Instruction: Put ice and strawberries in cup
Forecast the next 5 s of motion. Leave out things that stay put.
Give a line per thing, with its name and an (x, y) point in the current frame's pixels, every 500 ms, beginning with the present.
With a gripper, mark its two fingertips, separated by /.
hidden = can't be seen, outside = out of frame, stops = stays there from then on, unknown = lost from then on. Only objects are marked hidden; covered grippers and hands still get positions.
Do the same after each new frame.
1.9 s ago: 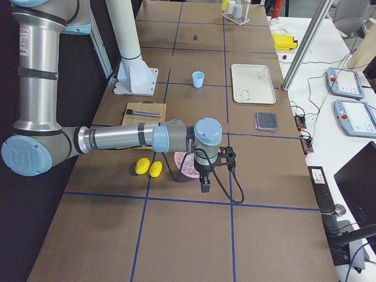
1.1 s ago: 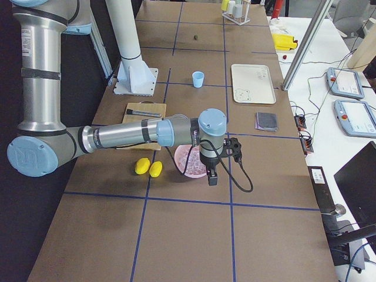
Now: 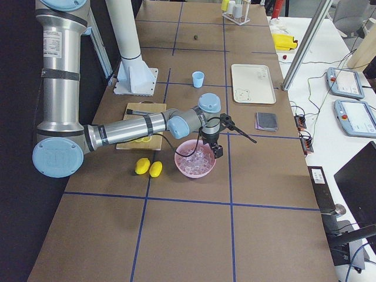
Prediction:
clear ice cube: (203, 156) (203, 156) (203, 156) (203, 156) (203, 155) (204, 143) (206, 131) (207, 119) (202, 99) (198, 79) (196, 71)
robot's right gripper: (204, 144)/(214, 157) (199, 144)/(210, 156) (197, 147)/(207, 158) (196, 148)/(205, 159) (198, 154)/(201, 157) (196, 150)/(199, 153) (202, 133)/(204, 137) (207, 107)/(207, 111) (200, 85)/(201, 89) (197, 69)/(198, 72) (196, 68)/(197, 71)

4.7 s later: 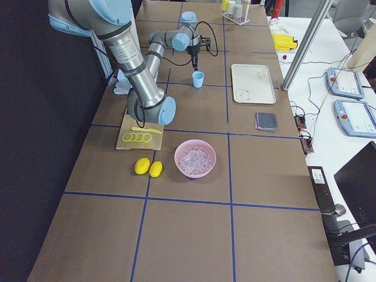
robot's right gripper: (196, 67)/(196, 70) (196, 69)/(196, 72) (196, 68)/(196, 74) (198, 66)/(199, 75) (200, 78)/(204, 88) (203, 101)/(209, 112) (200, 124)/(207, 136) (195, 138)/(200, 152) (194, 143)/(197, 158) (189, 144)/(191, 158) (187, 149)/(189, 162)

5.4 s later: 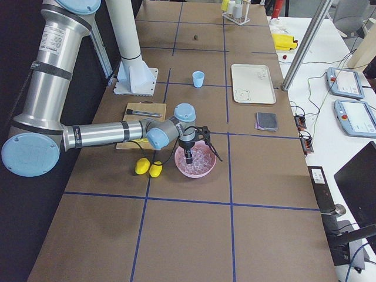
clear ice cube: (190, 162) (190, 162) (194, 153) (198, 142) (203, 131) (204, 106) (203, 85) (199, 75) (197, 72) (196, 74) hidden
robot's right gripper: (187, 151)/(189, 163) (187, 151)/(189, 162) (188, 154)/(189, 159) (191, 149)/(192, 152) (201, 131)/(202, 134) (205, 104)/(205, 107) (203, 77)/(203, 80) (201, 67)/(201, 69) (196, 71)/(197, 73) (196, 70)/(196, 75) (202, 68)/(203, 77)

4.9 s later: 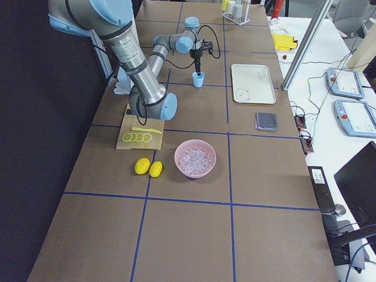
clear ice cube: (197, 164) (197, 164) (197, 164) (197, 164) (197, 164) (197, 164) (197, 164) (197, 163) (196, 162) (196, 161) (202, 146)
robot's right gripper: (199, 67)/(199, 75) (210, 80)/(212, 90) (212, 112)/(216, 125) (204, 136)/(208, 150) (202, 145)/(205, 159) (202, 151)/(205, 164) (197, 154)/(200, 167) (194, 157)/(197, 169) (195, 160)/(196, 167) (195, 158)/(196, 161) (203, 138)/(204, 142)

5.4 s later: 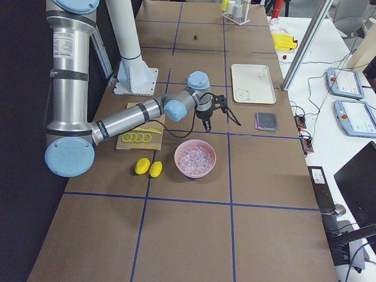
clear ice cube: (208, 130) (205, 103) (202, 75) (200, 70) (198, 71) hidden hidden hidden hidden hidden hidden
robot's right gripper: (209, 113)/(209, 117) (206, 82)/(206, 84) (202, 68)/(202, 70) (201, 67)/(201, 69) (198, 70)/(198, 72) (197, 66)/(198, 74) (206, 67)/(208, 77) (221, 87)/(226, 98) (226, 131)/(235, 146) (207, 173)/(211, 194) (199, 181)/(202, 202)

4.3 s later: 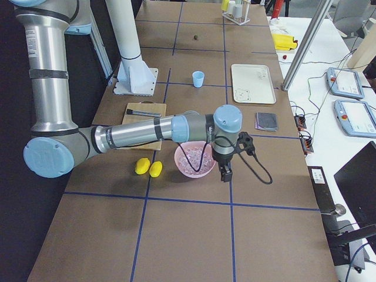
robot's left gripper: outside outside outside (209, 8)/(206, 13) (204, 14)/(202, 19) (203, 22)/(201, 27) (200, 30)/(198, 35) (198, 33)/(196, 39) stops
robot's right gripper: (216, 160)/(223, 179) (200, 180)/(203, 202) stops

